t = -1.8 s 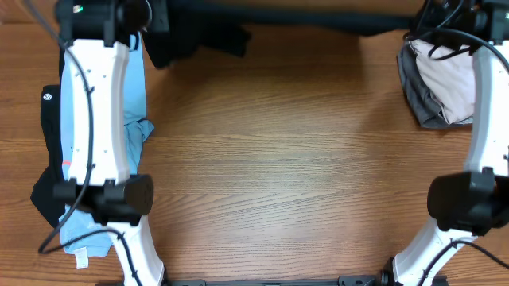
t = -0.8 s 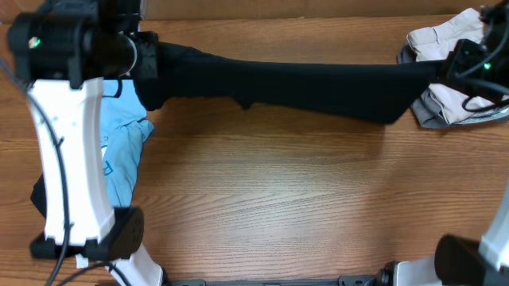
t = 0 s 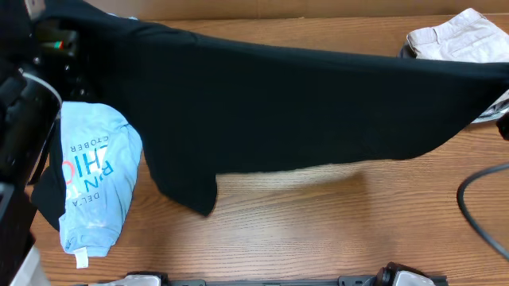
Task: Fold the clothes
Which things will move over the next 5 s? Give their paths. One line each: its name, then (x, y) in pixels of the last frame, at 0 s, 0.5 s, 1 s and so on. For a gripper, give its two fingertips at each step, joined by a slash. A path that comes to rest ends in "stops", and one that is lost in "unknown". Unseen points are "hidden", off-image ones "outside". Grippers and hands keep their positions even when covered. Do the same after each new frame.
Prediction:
black t-shirt: (258, 103) (281, 65) (287, 32) (282, 10) (284, 17) (294, 7) (288, 61) (289, 21) (278, 8) (281, 14) (288, 64)
robot's left gripper: (72, 9)/(72, 9) outside outside outside outside outside outside outside outside outside (144, 37)/(144, 37)
robot's right gripper: outside (489, 11)/(489, 11) outside (445, 2)/(445, 2) outside outside outside outside outside outside (458, 50)/(458, 50)

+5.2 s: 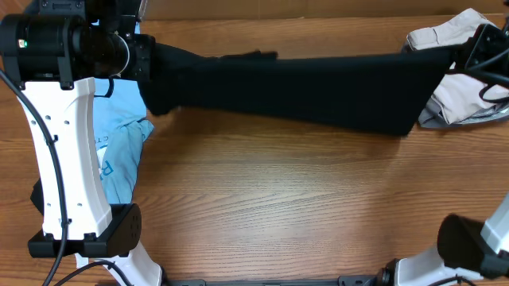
black t-shirt: (290, 87) (279, 124) (277, 146) (278, 151) stops
robot's left gripper: (147, 61)/(147, 61) (158, 122)/(158, 122) (171, 165)/(172, 165) (181, 159)/(181, 159) (187, 139)/(187, 139) (201, 140)/(201, 140) (181, 159)/(182, 159) (185, 150)/(185, 150) (173, 143)/(202, 141) (169, 70)/(206, 71) (210, 36)/(242, 44)
robot's right gripper: (456, 59)/(456, 59) (429, 155)/(429, 155) (407, 219)/(407, 219) (397, 209)/(397, 209) (397, 187)/(397, 187) (400, 193)/(400, 193) (398, 202)/(398, 202) (390, 202)/(390, 202) (386, 186)/(396, 199) (396, 137)/(417, 157) (393, 109)/(417, 126)

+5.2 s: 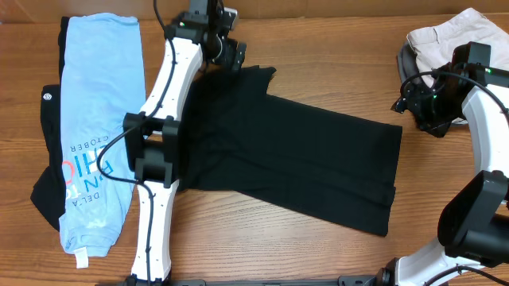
black t-shirt: (278, 151) (278, 151) (278, 151) (277, 150) (271, 146) (263, 139) (258, 135) (258, 135) (259, 136) (259, 138) (260, 141)
robot's left gripper: (214, 52)/(242, 59) (224, 63)/(241, 68) (223, 64)/(238, 69) (227, 70)/(236, 73) (221, 72)/(222, 72) (187, 60)/(187, 60) (194, 62)/(194, 62) (193, 68)/(193, 68) (192, 72)/(192, 72) (186, 65)/(186, 65) (191, 91)/(191, 91)
robot's right gripper: (393, 109)/(417, 125) (394, 110)/(418, 125) (394, 110)/(418, 125) (386, 108)/(412, 122) (387, 107)/(413, 121) (371, 96)/(394, 107) (362, 95)/(380, 100) (366, 95)/(375, 97) (374, 89)/(374, 89) (379, 106)/(380, 106) (390, 117)/(390, 117)

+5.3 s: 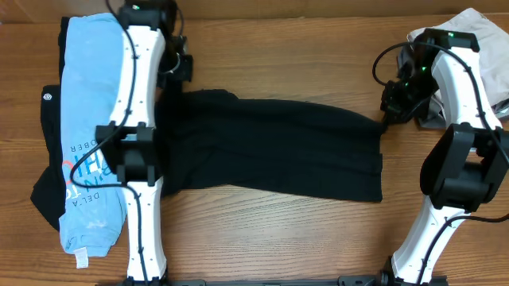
black t-shirt: (261, 143) (262, 146) (262, 150) (262, 151) (261, 151) (276, 150) (279, 149) (262, 148) stops
robot's left gripper: (181, 89)/(181, 89) (178, 113)/(178, 113) (164, 115)/(191, 117) (154, 77)/(189, 79) (126, 40)/(175, 43) (120, 36)/(169, 38) (128, 43)/(175, 44) (130, 44)/(176, 45) (133, 45)/(178, 46) (164, 92)/(201, 93) (191, 127)/(221, 126)
robot's right gripper: (384, 125)/(384, 125) (378, 145)/(378, 145) (365, 139)/(394, 151) (359, 159)/(386, 170) (370, 162)/(370, 163) (405, 154)/(405, 154) (352, 139)/(353, 139) (297, 134)/(298, 134) (269, 126)/(296, 131) (307, 107)/(342, 117) (321, 106)/(357, 116)

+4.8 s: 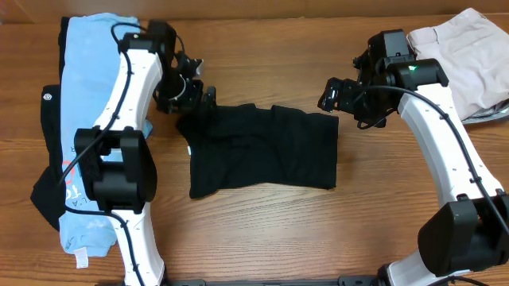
black t-shirt: (261, 148) (261, 148) (262, 148) (243, 141) (228, 135) (231, 126) (258, 141) (261, 140) stops
robot's left gripper: (185, 111)/(216, 112) (187, 137)/(217, 136) (190, 144)/(216, 144) (201, 149)/(202, 149) (186, 119)/(186, 119) (202, 102)/(203, 102) (263, 116)/(264, 116) (259, 121)/(282, 131) (263, 92)/(293, 103) (140, 29)/(185, 24) (124, 43)/(167, 34)
robot's right gripper: (320, 106)/(355, 116) (322, 106)/(358, 116) (323, 106)/(359, 115) (333, 111)/(350, 116) (304, 136)/(304, 136) (291, 151)/(291, 151) (294, 149)/(294, 149) (393, 73)/(398, 81) (397, 90)/(408, 105) (279, 99)/(311, 101) (248, 127)/(284, 122)

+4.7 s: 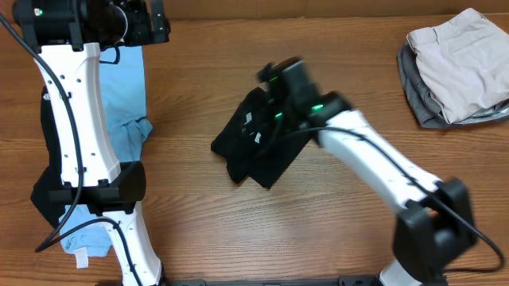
black t-shirt: (262, 139) (262, 139) (262, 139) (262, 139) (258, 137) (282, 109) (370, 40) (430, 27) (465, 48) (464, 53) (464, 54)
robot's left gripper: (124, 36)/(168, 27) (125, 46)/(168, 37) (127, 48)/(170, 39) (127, 48)/(170, 39) (127, 48)/(170, 39) (126, 48)/(169, 39) (123, 47)/(166, 38) (122, 45)/(165, 36) stops
robot's right gripper: (237, 119)/(271, 113) (278, 125)/(315, 127) (291, 141)/(326, 149) (264, 141)/(297, 157) (263, 146)/(280, 157) (299, 116)/(300, 117) (390, 16)/(391, 17) (475, 12)/(475, 13) (481, 55)/(486, 61) (482, 56)/(504, 78) (470, 30)/outside

